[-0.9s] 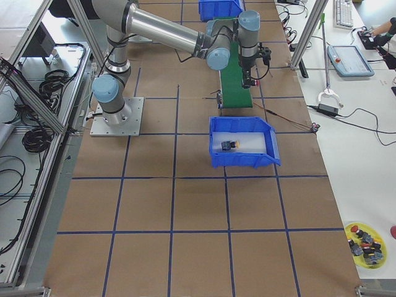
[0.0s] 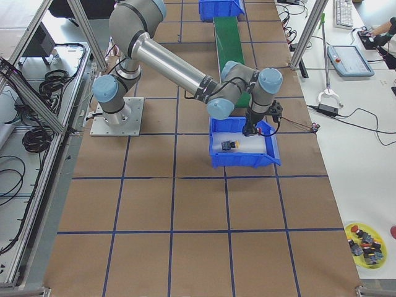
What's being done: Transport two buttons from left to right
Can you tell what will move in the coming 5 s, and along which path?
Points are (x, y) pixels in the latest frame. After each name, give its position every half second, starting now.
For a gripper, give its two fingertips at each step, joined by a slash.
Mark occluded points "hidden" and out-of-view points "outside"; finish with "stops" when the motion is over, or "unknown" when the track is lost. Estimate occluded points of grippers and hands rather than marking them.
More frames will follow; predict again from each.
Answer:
red-capped push button: (252, 131) (252, 136) (252, 141) stops
robot's right gripper: (247, 128)/(247, 136) (248, 136)/(248, 143) (248, 139)/(248, 147) (247, 140)/(248, 148) (249, 133)/(250, 148) (253, 125)/(254, 142) (243, 100)/(246, 116) (225, 56)/(226, 70) (214, 38)/(213, 50) (210, 38)/(210, 50) (209, 35)/(208, 47)

